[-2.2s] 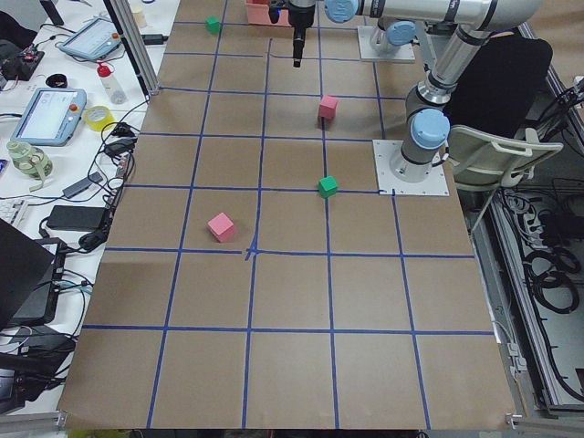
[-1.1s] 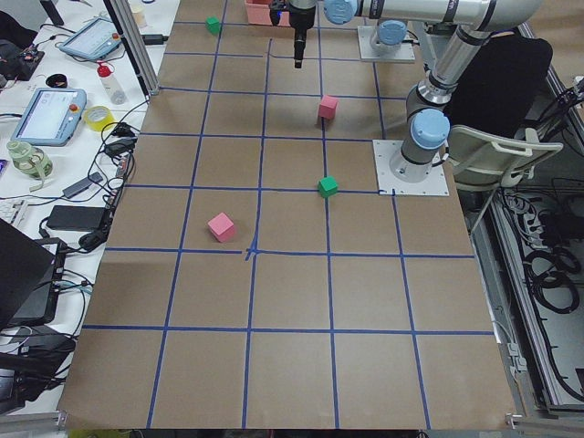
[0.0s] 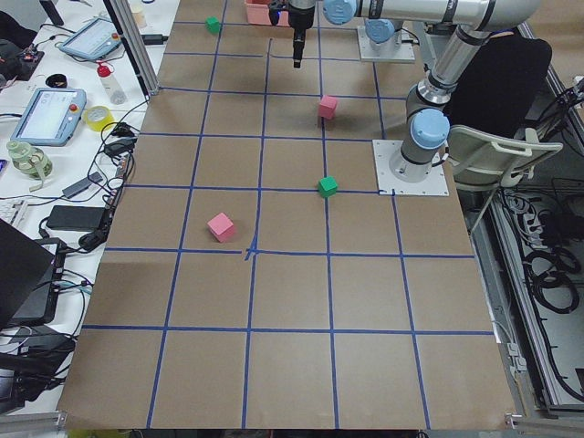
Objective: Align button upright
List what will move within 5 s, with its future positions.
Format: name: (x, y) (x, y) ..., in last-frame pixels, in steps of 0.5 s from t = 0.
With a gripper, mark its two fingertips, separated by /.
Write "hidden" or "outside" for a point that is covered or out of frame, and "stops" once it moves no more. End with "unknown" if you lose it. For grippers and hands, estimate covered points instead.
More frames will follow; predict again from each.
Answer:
robot's right gripper: outside (278, 7)/outside (278, 12)/(278, 2) (279, 15)/(279, 7) (278, 4)/outside outside (268, 4)/outside (268, 49)/(268, 44) (273, 81)/(274, 76) (274, 90)/(275, 84) (275, 94)/(276, 89)

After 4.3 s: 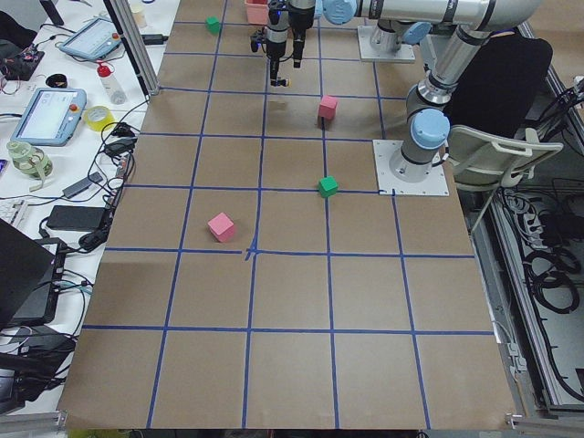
black push button with yellow cap: (280, 82) (282, 87) (284, 92) stops
robot's left gripper: (297, 68)/(298, 52) (297, 69)/(298, 52) (297, 68)/(298, 52) (297, 68)/(298, 52) (294, 67)/(296, 51) (279, 65)/(280, 49) (273, 67)/(274, 51) (286, 81)/(285, 66) (286, 94)/(286, 78) (288, 101)/(287, 86) (289, 101)/(289, 89)
robot's right gripper: (274, 86)/(275, 81) (275, 93)/(276, 88) (276, 95)/(277, 90) (279, 97)/(279, 91) (279, 87)/(279, 74) (276, 44)/(277, 32) (270, 1)/outside outside outside stops

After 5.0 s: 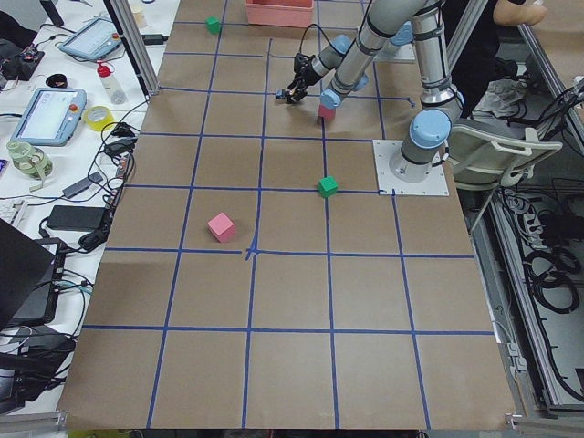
black push button with yellow cap: (285, 95) (278, 87) (272, 79) (266, 71) hidden hidden hidden hidden hidden (266, 85) (266, 85)
robot's left gripper: (289, 102)/(289, 89) (286, 94)/(286, 88) (274, 85)/(274, 79) (271, 71)/(268, 64) (272, 69)/(265, 64) (273, 77)/(265, 74) (271, 83)/(262, 79) (264, 84)/(246, 73) (266, 73)/(250, 56) (275, 70)/(272, 51) (287, 64)/(287, 46)

